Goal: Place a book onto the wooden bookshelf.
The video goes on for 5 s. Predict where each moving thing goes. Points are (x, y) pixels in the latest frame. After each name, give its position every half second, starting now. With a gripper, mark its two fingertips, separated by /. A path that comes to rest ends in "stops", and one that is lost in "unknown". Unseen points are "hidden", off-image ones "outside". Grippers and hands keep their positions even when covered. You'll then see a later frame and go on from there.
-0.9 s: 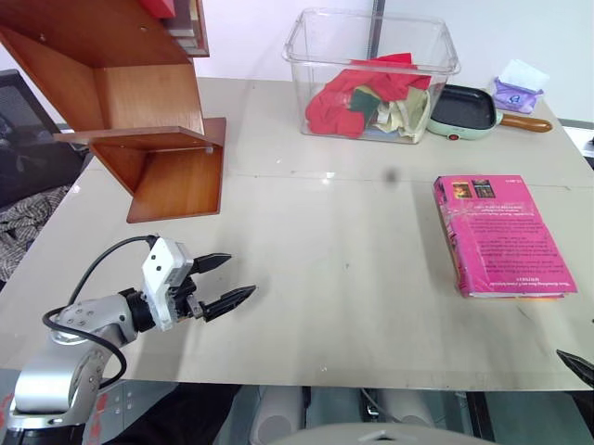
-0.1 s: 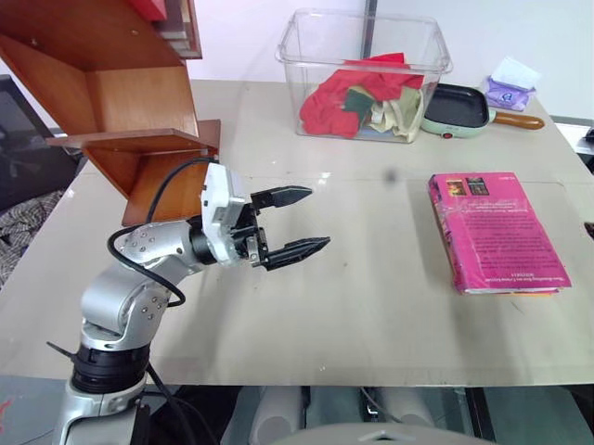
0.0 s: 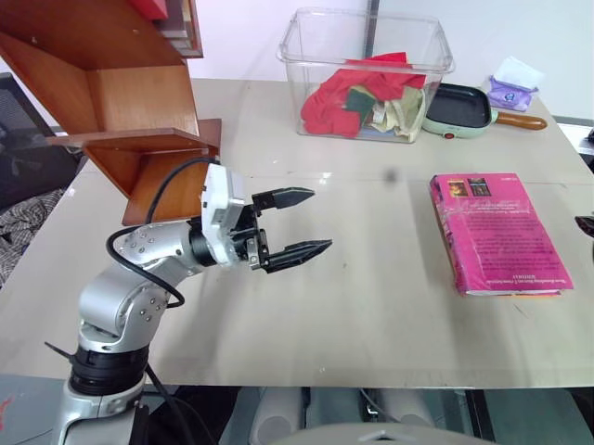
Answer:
pink paperback book: (497, 230) (497, 230) (497, 230) (446, 233) (436, 235) (425, 238) (413, 238) stops
yellow paperback book: (493, 238) (493, 238) (493, 238) (446, 239) hidden hidden (430, 240) (433, 242) stops
left gripper: (316, 192)/(332, 242) (319, 208)/(334, 262) (324, 207)/(336, 266) (308, 221)/(322, 273) (286, 230)/(302, 280) (265, 239)/(281, 286) (260, 245)/(277, 293) (255, 248)/(274, 295) (261, 248)/(278, 293) (309, 243)/(317, 277) (357, 237)/(357, 262)
right gripper: (592, 198)/(575, 218) (562, 231)/(560, 235) (536, 231)/(536, 235) (485, 232)/(485, 236) (480, 230)/(480, 234) (474, 228)/(474, 232) (456, 229)/(456, 235) (452, 226)/(452, 232) (535, 245)/(519, 289) (542, 250)/(522, 300) (550, 256)/(525, 310)

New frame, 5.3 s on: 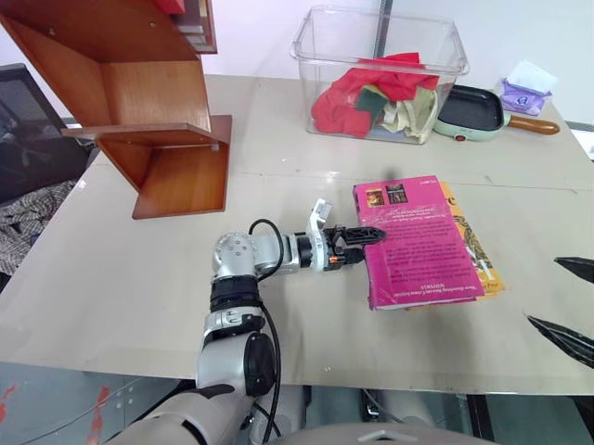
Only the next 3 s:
pink paperback book: (415, 239) (381, 208) (320, 122) (253, 70) (138, 92) (163, 110) (167, 112)
left gripper: (386, 234)/(381, 252) (352, 217)/(349, 226) (291, 137)/(294, 147) (222, 73)/(231, 87) (131, 79)/(136, 99) (163, 90)/(170, 113) (210, 44)/(229, 96)
right gripper: (554, 260)/(527, 316) (539, 249)/(511, 308) (507, 211)/(483, 267) (477, 167)/(456, 220) (462, 155)/(443, 207) (466, 154)/(446, 206) (478, 152)/(456, 205)

